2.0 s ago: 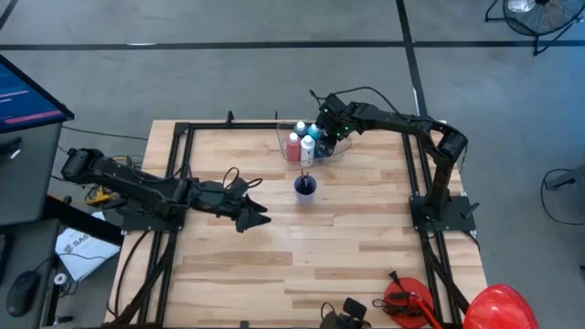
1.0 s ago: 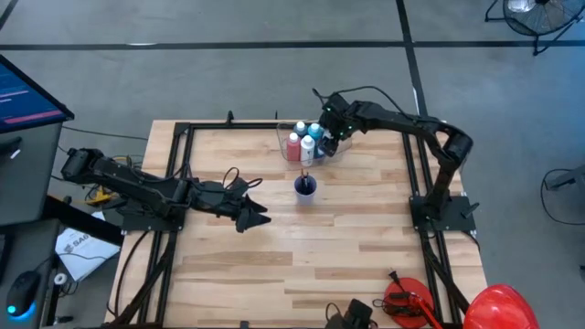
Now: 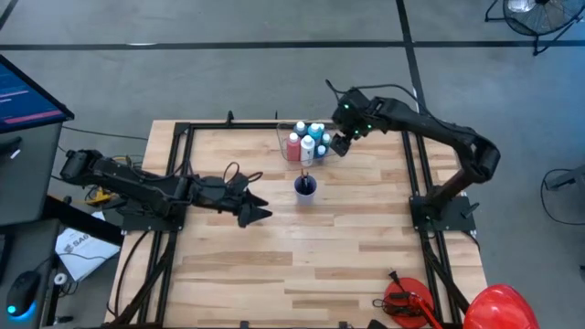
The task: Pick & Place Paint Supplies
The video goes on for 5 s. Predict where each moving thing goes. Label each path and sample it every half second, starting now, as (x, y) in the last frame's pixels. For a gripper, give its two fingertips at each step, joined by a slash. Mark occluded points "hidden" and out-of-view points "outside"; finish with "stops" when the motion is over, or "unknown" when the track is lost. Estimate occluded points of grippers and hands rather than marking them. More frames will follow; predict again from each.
robot's left gripper: (269, 204)/(273, 213) (266, 192)/(272, 201) (280, 179)/(283, 180) (290, 170)/(290, 170) (299, 165)/(299, 165) (293, 156)/(293, 156) (289, 150)/(289, 150) (286, 154)/(286, 154) (284, 139)/(284, 139) (285, 145)/(285, 145) (289, 163)/(289, 163)
robot's right gripper: (332, 142)/(339, 131) (331, 157)/(339, 149) (340, 173)/(342, 171) (345, 171)/(345, 171) (346, 162)/(346, 162) (341, 157)/(341, 157) (344, 151)/(344, 151) (342, 146)/(342, 146) (347, 150)/(347, 150) (361, 176)/(361, 176) (360, 193)/(360, 193)

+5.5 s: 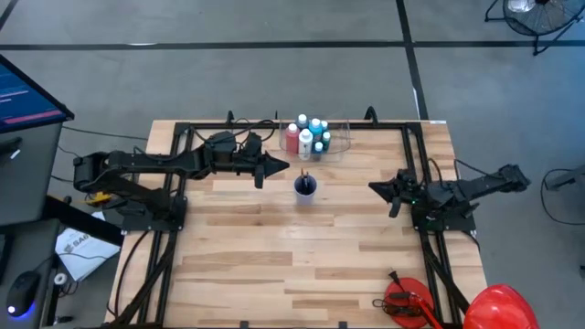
robot's left gripper: (290, 165)/(290, 165) (290, 168)/(290, 168) (290, 168)/(290, 168) (289, 163)/(289, 163) (289, 163)/(289, 163) (274, 170)/(274, 170) (242, 176)/(242, 176) (233, 185)/(233, 185) (235, 196)/(235, 196) stops

